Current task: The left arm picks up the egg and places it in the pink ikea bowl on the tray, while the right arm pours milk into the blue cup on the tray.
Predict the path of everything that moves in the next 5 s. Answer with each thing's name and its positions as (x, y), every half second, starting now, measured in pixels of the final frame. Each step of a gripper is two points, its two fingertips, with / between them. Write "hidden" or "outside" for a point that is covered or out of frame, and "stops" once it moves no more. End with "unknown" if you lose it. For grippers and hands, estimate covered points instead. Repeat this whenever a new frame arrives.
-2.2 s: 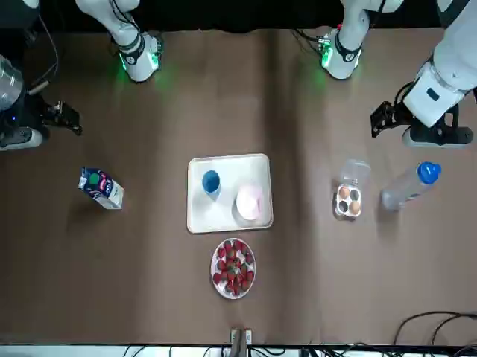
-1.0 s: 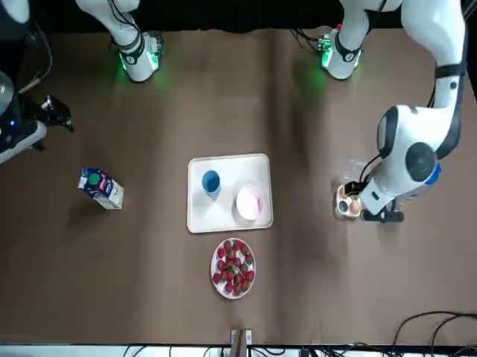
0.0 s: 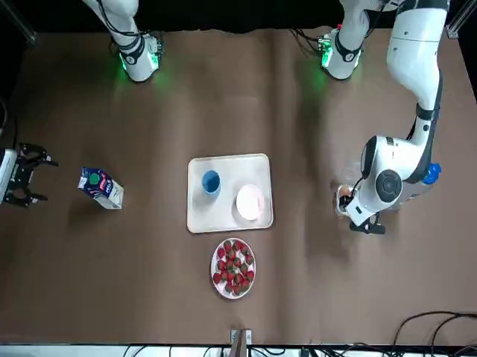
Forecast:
left gripper: (58, 164)/(47, 199) (61, 179)/(54, 212) (69, 186)/(63, 218) (79, 183)/(76, 213) (85, 179)/(84, 209) (89, 178)/(88, 206) (93, 178)/(92, 204) (96, 180)/(95, 201) stops
right gripper: (342, 205)/(363, 214) (344, 205)/(363, 214) (346, 205)/(361, 212) (347, 205)/(361, 212) (348, 203)/(363, 210) (338, 195)/(354, 202) (298, 184)/(313, 192) (257, 178)/(270, 186) (244, 189)/(257, 197) (241, 192)/(258, 202) (265, 193)/(285, 204)

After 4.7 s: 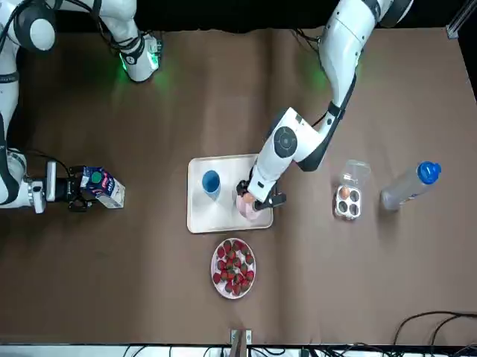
blue and white milk carton: (103, 187) (103, 187) (103, 187) (103, 187) (104, 188) (106, 189) (106, 186) (117, 178) (141, 170) (162, 163) (178, 158)
left gripper: (98, 181)/(97, 200) (98, 181)/(97, 201) (100, 181)/(99, 201) (103, 181)/(104, 200) (105, 182)/(107, 201) (107, 183)/(109, 202) (105, 178)/(106, 199) (116, 167)/(116, 190) (139, 157)/(138, 181) (160, 150)/(157, 174) (179, 147)/(173, 169)
right gripper: (240, 193)/(258, 204) (287, 193)/(309, 204) (336, 161)/(364, 172) (359, 144)/(390, 152) (375, 136)/(409, 142) (391, 129)/(427, 134) (395, 127)/(432, 132) stops

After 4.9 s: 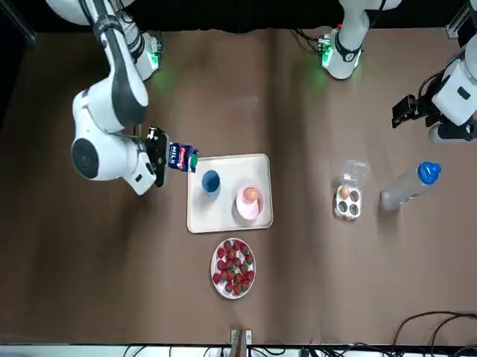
blue and white milk carton: (177, 157) (184, 163) (189, 168) (176, 172) (163, 176) (127, 174) (102, 171) (94, 171) (94, 171) (96, 172) (98, 173)
left gripper: (177, 146)/(172, 168) (186, 152)/(178, 174) (190, 157)/(183, 178) (177, 160)/(170, 182) (164, 164)/(157, 187) (125, 162)/(123, 187) (100, 161)/(100, 185) (94, 163)/(95, 185) (95, 164)/(96, 186) (97, 166)/(98, 186) (100, 167)/(100, 188)

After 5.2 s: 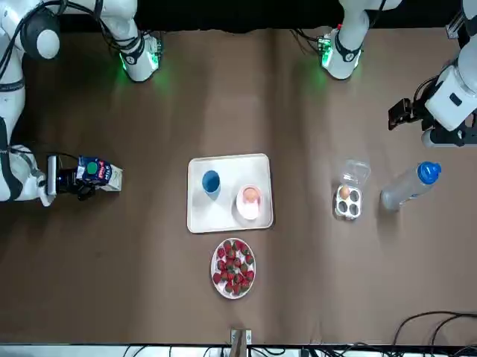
left gripper: (101, 168)/(101, 188) (103, 171)/(103, 191) (103, 170)/(104, 193) (102, 169)/(104, 195) (100, 168)/(101, 196) (94, 166)/(94, 196) (85, 168)/(84, 198) (76, 169)/(75, 200) (69, 173)/(68, 203) (65, 176)/(65, 208) (70, 177)/(64, 207)

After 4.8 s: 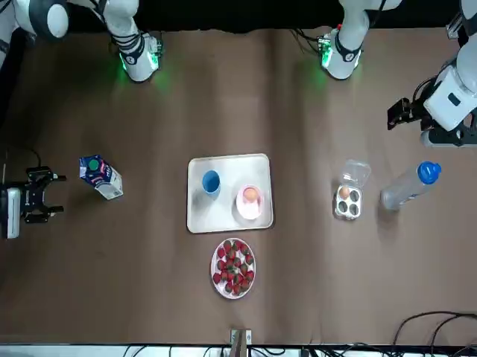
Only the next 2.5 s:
left gripper: (66, 178)/(63, 209) (75, 176)/(66, 203) (86, 173)/(69, 194) (94, 170)/(70, 184) (93, 166)/(66, 176) (93, 162)/(62, 167)

